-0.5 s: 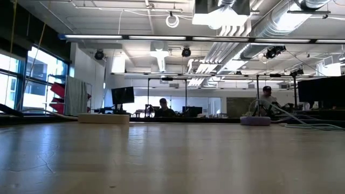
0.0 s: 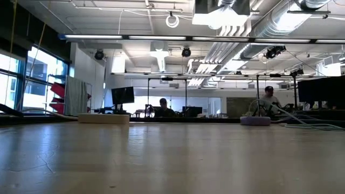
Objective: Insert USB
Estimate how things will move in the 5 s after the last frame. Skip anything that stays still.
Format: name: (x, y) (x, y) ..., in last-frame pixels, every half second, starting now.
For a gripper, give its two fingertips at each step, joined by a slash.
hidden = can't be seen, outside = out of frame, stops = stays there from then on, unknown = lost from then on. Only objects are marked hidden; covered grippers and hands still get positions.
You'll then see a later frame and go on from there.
robot's left gripper: outside outside outside outside outside outside outside outside outside outside (93, 20)/(93, 20)
robot's right gripper: outside outside outside outside outside outside (210, 31)/(214, 29) outside outside (297, 2)/(297, 2) (281, 36)/(281, 36)

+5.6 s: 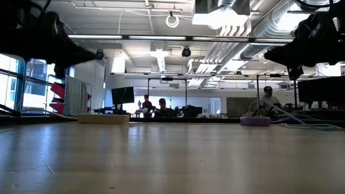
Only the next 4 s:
robot's left gripper: (97, 57)/(97, 57) (95, 68)/(95, 68) (93, 51)/(93, 51) (94, 54)/(94, 54) (93, 56)/(93, 56) (88, 48)/(88, 48) stops
robot's right gripper: (264, 57)/(264, 57) (264, 57)/(264, 57) (267, 46)/(267, 46) (266, 48)/(266, 48) (267, 48)/(267, 48) (277, 43)/(277, 43) stops

